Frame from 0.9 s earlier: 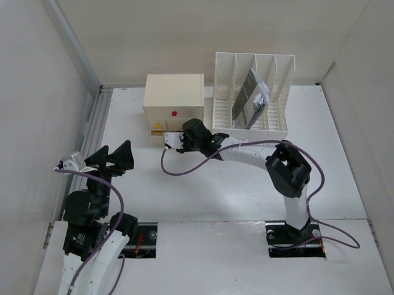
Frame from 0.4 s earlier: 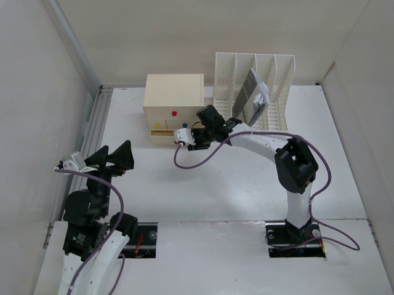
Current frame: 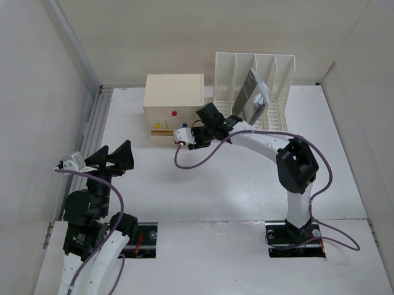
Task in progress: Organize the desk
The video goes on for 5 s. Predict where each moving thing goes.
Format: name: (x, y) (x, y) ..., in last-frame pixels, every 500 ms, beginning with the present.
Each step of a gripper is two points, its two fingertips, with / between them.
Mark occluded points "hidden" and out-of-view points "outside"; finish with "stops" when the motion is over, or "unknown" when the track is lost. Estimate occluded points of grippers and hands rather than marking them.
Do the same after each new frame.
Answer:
robot's right gripper: (192, 146)/(191, 140) (194, 135)/(192, 130) (196, 129)/(191, 125) (191, 136)/(186, 133) (187, 139)/(181, 137) (190, 135)/(184, 132) (193, 132)/(188, 129) (196, 135)/(188, 130) (189, 132)/(189, 132) (186, 143)/(186, 143) (185, 139)/(185, 139)

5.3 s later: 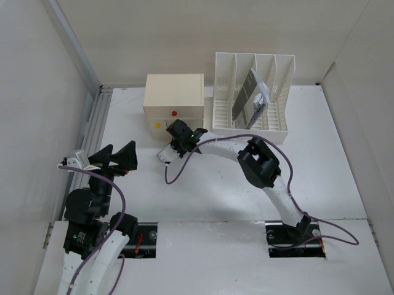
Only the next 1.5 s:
robot's left gripper: (111, 144)/(133, 140) (110, 144)/(132, 141) (112, 144)/(134, 143) (119, 142)/(141, 142)
robot's right gripper: (184, 137)/(184, 137) (183, 152)/(173, 138) (213, 95)/(228, 72) (283, 42)/(318, 25)

